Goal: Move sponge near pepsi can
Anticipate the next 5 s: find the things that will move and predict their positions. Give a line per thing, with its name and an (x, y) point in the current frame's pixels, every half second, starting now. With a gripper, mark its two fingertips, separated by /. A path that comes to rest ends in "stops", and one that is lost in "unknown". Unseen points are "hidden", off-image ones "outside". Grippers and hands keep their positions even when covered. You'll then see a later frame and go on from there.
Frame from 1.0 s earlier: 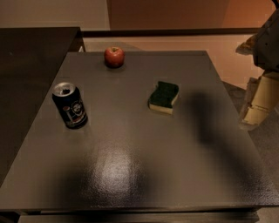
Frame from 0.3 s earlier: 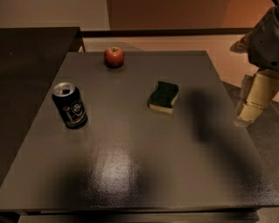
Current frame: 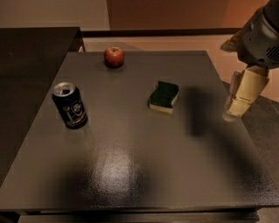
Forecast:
robot gripper: (228, 118)/(221, 48) (209, 112)/(207, 48) (193, 108)/(195, 50) (182, 109)/(186, 54) (176, 110)/(181, 57) (174, 113)/(180, 61) (172, 115)/(179, 65) (170, 117)/(177, 69) (169, 118)/(176, 71) (167, 117)/(174, 75) (165, 113)/(169, 83)

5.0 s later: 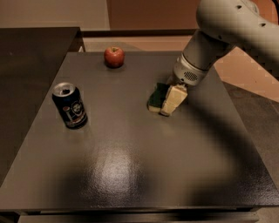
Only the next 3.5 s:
green and yellow sponge: (163, 99) (160, 98) (151, 95) (139, 96) (125, 101) (115, 105) (111, 107) (110, 108)
robot gripper: (165, 113)/(169, 83) (162, 112)/(166, 82) (156, 109)/(159, 79) (145, 111)/(146, 79) (131, 116)/(131, 83) (122, 119)/(121, 86) (119, 122)/(117, 88) (118, 123)/(116, 89)

